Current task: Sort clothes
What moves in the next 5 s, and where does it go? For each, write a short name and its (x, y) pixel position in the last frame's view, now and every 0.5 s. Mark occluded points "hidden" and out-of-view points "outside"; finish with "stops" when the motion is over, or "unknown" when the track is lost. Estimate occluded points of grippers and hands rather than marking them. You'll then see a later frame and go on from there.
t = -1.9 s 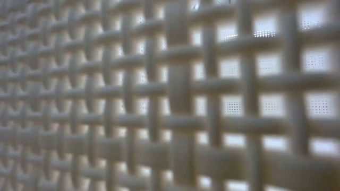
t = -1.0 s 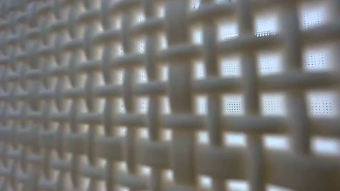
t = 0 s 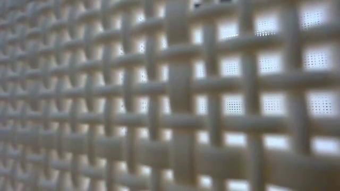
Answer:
white woven plastic basket: (161, 95) (161, 95) (161, 95) (161, 95) (161, 95) (163, 95) (166, 94) (167, 94) (169, 94) stops

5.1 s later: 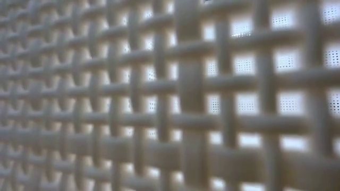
white woven plastic basket: (172, 94) (172, 94) (172, 94) (172, 94) (174, 94) (177, 94) stops

